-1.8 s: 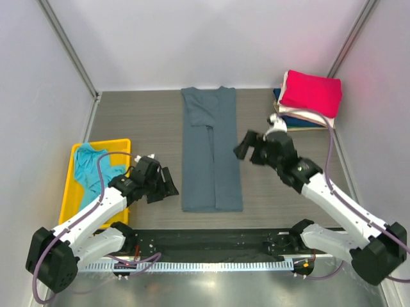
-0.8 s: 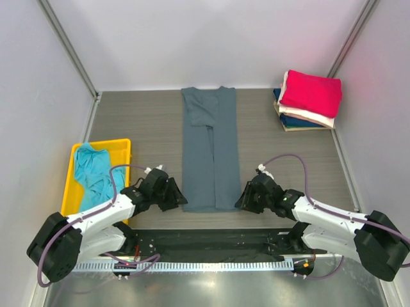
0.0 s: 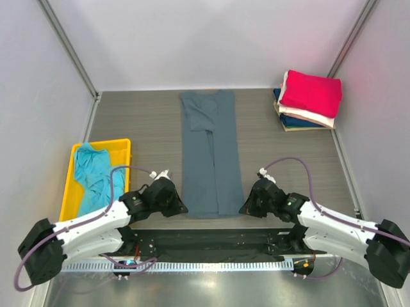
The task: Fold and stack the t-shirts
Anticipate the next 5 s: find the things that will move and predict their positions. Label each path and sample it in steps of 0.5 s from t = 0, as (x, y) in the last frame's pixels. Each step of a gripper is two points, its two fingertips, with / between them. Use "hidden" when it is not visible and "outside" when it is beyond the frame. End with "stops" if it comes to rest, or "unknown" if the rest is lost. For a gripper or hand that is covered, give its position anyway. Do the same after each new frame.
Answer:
slate blue t-shirt: (211, 155) (209, 145) (209, 139) stops
robot's left gripper: (186, 209)/(186, 209) (185, 191)/(185, 191) (180, 153)/(180, 153) (182, 139)/(182, 139) (174, 113)/(180, 109) (170, 159)/(176, 154) (173, 170)/(180, 166) (175, 173)/(184, 167) (182, 170)/(186, 167) (182, 173)/(186, 170) (183, 172)/(183, 171)
robot's right gripper: (241, 211)/(241, 211) (239, 188)/(239, 188) (238, 146)/(238, 146) (236, 138)/(236, 138) (232, 103)/(244, 107) (236, 163)/(246, 167) (234, 168)/(242, 170) (237, 170)/(237, 170) stops

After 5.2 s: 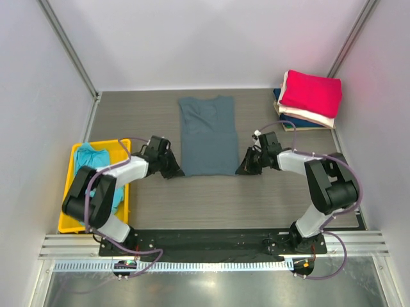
slate blue t-shirt: (209, 138) (210, 154) (211, 168) (209, 165) (208, 160) (207, 160) (203, 162) (226, 146) (268, 112) (289, 84) (296, 77)
robot's left gripper: (183, 174)/(184, 174) (186, 189)/(186, 189) (178, 182)/(178, 182) (172, 152)/(172, 152) (174, 127)/(183, 121) (164, 142)/(176, 135) (148, 172)/(162, 165) (139, 177)/(154, 171) stops
robot's right gripper: (237, 173)/(237, 173) (248, 178)/(248, 178) (249, 169)/(249, 169) (243, 146)/(243, 146) (230, 121)/(244, 126) (229, 144)/(244, 151) (223, 152)/(223, 152) (236, 126)/(237, 126) (272, 94)/(273, 94) (293, 68)/(294, 68) (308, 59)/(309, 59)

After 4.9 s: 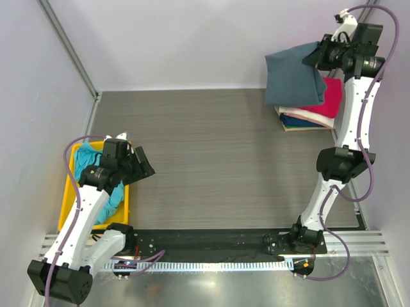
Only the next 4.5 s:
slate blue t-shirt: (295, 77) (303, 80) (303, 86) (308, 87) (310, 87) stops
robot's left gripper: (140, 177)/(153, 171) (141, 178)/(154, 173) (142, 179)/(155, 173) (142, 179)/(156, 174) (142, 179)/(156, 173) (142, 178)/(156, 172) (141, 176)/(155, 171) (141, 176)/(155, 171) (140, 175)/(154, 170) (128, 176)/(149, 166)
robot's right gripper: (305, 60)/(306, 60) (316, 66)/(316, 66) (322, 71)/(323, 72) (332, 81)/(333, 81) (329, 85)/(331, 85) (341, 76)/(360, 79) (321, 48)/(341, 50) (284, 95)/(301, 95) (281, 61)/(302, 65) (204, 167)/(223, 163)

